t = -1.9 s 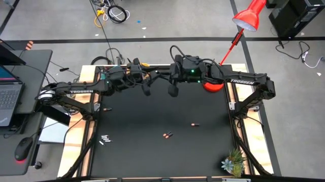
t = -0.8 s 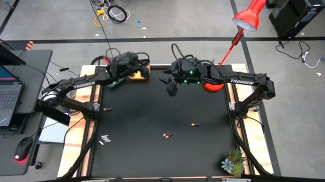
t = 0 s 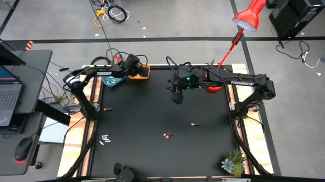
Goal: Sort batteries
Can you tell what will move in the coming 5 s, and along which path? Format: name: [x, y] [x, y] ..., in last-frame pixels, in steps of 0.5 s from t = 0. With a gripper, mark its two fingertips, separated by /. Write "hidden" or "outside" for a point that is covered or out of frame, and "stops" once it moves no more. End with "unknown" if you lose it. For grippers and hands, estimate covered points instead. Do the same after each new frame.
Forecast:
left gripper: [138, 72]/[137, 70] [129, 85]/[129, 79] [116, 113]/[120, 109] [109, 136]/[115, 134] [102, 142]/[109, 141] [103, 142]/[109, 140] [103, 143]/[109, 140] [104, 142]/[109, 140] [105, 142]/[109, 139] [117, 140]/[121, 136] [120, 136]/[124, 132]
right gripper: [166, 88]/[167, 81] [168, 80]/[169, 74] [162, 81]/[165, 76] [162, 90]/[165, 85] [166, 99]/[167, 94] [164, 106]/[166, 100] [164, 110]/[165, 104] [164, 108]/[166, 103] [165, 107]/[167, 102] [164, 112]/[165, 106] [165, 110]/[166, 104]

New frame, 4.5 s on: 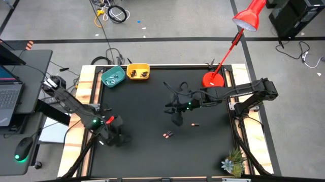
small silver battery: hidden hidden [145, 129] [151, 126] [160, 123] [167, 120] [169, 120] [167, 120] stops
left gripper: [117, 140]/[121, 136] [120, 136]/[124, 132] [127, 134]/[131, 129] [131, 133]/[134, 127] [131, 133]/[134, 127] [131, 133]/[135, 127] [131, 133]/[135, 127] [131, 133]/[135, 127] [131, 133]/[135, 127] [131, 133]/[135, 127] [137, 130]/[140, 125]
right gripper: [164, 112]/[165, 106] [165, 110]/[166, 104] [170, 117]/[170, 111] [172, 119]/[171, 113] [171, 121]/[171, 115] [171, 123]/[171, 117] [170, 124]/[170, 118] [168, 124]/[168, 118] [168, 123]/[168, 120] stops

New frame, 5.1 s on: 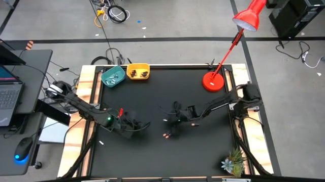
small silver battery: [166, 120] [156, 110] [155, 112] hidden hidden hidden hidden hidden hidden hidden [112, 80]
left gripper: [138, 129]/[141, 124] [154, 115]/[152, 111] [154, 113]/[152, 107] [155, 110]/[154, 106] [156, 108]/[155, 106] [145, 99]/[144, 97] [131, 89]/[129, 87] [116, 78]/[115, 76] [116, 80]/[113, 76] [119, 83]/[116, 78] [117, 97]/[117, 91]
right gripper: [167, 121]/[168, 119] [157, 111]/[158, 110] [155, 113]/[155, 111] [155, 111]/[156, 108] [156, 109]/[157, 105] [156, 110]/[157, 105] [155, 111]/[157, 106] [155, 112]/[156, 106] [156, 116]/[158, 110] [161, 114]/[162, 108] [161, 113]/[162, 107]

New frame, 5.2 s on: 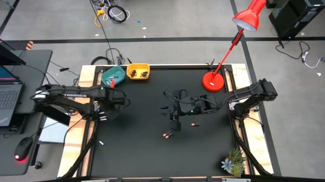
left gripper: [115, 105]/[116, 100] [108, 114]/[109, 108] [106, 113]/[108, 107] [108, 112]/[110, 107] [108, 113]/[110, 108] [106, 115]/[108, 109] [110, 118]/[112, 113] [108, 121]/[110, 116] [105, 122]/[106, 117] stops
right gripper: [160, 114]/[160, 108] [162, 114]/[162, 109] [163, 84]/[164, 80] [168, 62]/[169, 59] [168, 68]/[169, 66] [163, 87]/[164, 85] [158, 100]/[158, 99] stops

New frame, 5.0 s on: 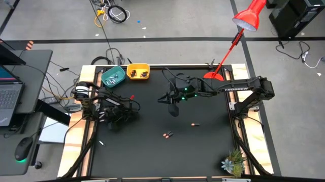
black and copper battery: hidden [107, 109] [107, 109] [107, 109] [107, 109] [107, 109] [107, 109] [107, 109] [108, 110] [113, 109] [122, 106]
small silver battery: [103, 120] [110, 117] hidden hidden hidden hidden hidden [113, 77] stops
left gripper: [104, 121]/[104, 118] [112, 118]/[112, 115] [125, 99]/[125, 97] [118, 80]/[117, 77] [116, 79]/[114, 75] [117, 91]/[115, 87] [111, 108]/[111, 103] [108, 112]/[108, 107] [109, 112]/[109, 107] [114, 110]/[114, 107] [125, 104]/[125, 102]

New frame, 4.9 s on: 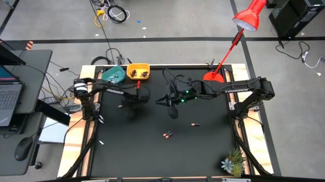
black and copper battery: [122, 106] hidden hidden hidden hidden [139, 75] stops
left gripper: [124, 107]/[124, 104] [129, 95]/[128, 92] [135, 84]/[133, 80] [140, 79]/[137, 75] [134, 99]/[135, 94] [117, 116]/[119, 111] [108, 122]/[110, 118] [105, 123]/[106, 119] [102, 123]/[104, 119] stops
right gripper: [155, 104]/[155, 102] [155, 102]/[155, 100] [155, 100]/[155, 99] [156, 101]/[156, 99] [163, 110]/[163, 109] [169, 118]/[169, 116] [168, 121]/[168, 119] stops

